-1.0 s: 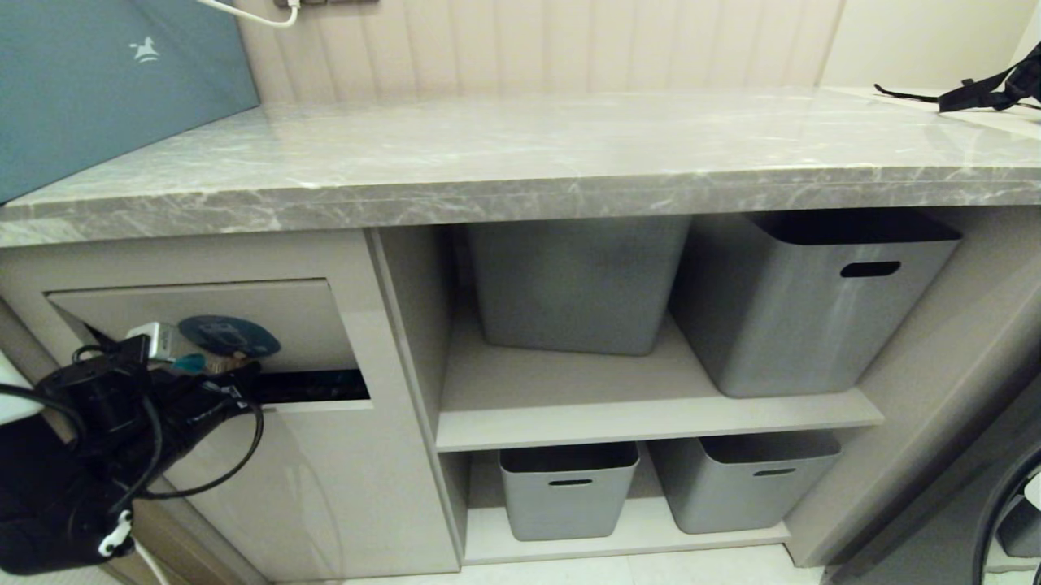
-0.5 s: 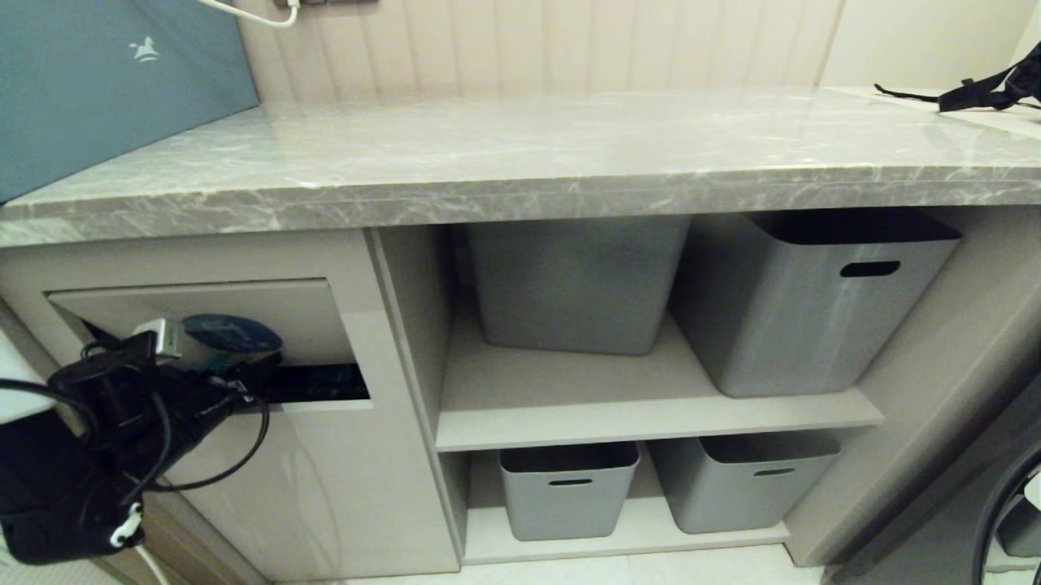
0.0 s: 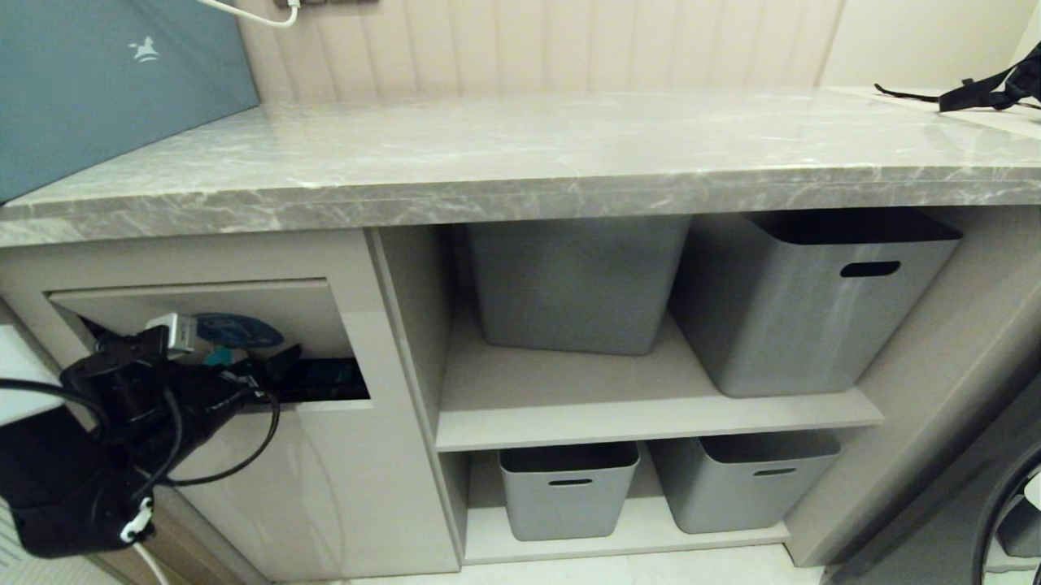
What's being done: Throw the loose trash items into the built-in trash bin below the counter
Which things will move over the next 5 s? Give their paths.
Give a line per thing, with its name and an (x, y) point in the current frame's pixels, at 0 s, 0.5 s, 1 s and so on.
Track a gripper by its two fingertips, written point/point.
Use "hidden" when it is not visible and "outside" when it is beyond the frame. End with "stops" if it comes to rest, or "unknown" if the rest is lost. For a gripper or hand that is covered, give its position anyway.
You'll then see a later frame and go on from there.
swing flap with blue trash label: (215, 322) (211, 331) (208, 341) stops
robot's left gripper: (265, 357)/(312, 347) (269, 340)/(322, 329) (262, 361)/(319, 348) (223, 400)/(261, 393) (183, 458)/(185, 458) outside outside outside stops

